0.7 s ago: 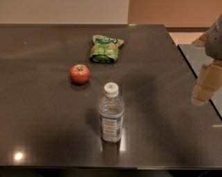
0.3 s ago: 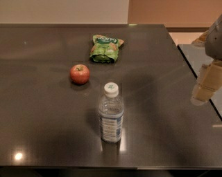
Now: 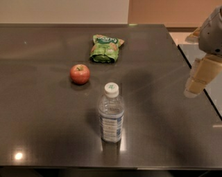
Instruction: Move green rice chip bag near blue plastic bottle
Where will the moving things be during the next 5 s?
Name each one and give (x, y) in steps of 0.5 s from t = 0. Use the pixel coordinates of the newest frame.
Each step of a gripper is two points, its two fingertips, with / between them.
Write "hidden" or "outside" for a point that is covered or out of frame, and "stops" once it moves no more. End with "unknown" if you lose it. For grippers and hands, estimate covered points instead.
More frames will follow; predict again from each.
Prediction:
robot gripper: (189, 95)/(187, 40) (174, 81)/(175, 34) (156, 71)/(161, 28) (135, 62)/(144, 27) (123, 59)/(133, 27) (114, 58)/(124, 28) (105, 58)/(116, 29) (105, 60)/(113, 33) (106, 58)/(112, 38) (107, 54)/(110, 44) (109, 51)/(110, 45)

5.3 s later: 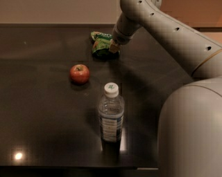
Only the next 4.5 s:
green rice chip bag: (106, 45) (112, 48) (118, 54) (123, 63) (129, 71) (130, 79) (130, 87) (129, 93) (126, 94) (125, 97)
robot gripper: (110, 50)/(112, 45) (116, 52)/(117, 46) (123, 58)/(124, 52) (130, 67)/(132, 60) (138, 75)/(139, 68) (138, 86)/(139, 79) (138, 96)/(139, 89) (136, 104)/(137, 96) (133, 106)/(134, 98) (130, 112)/(133, 93)

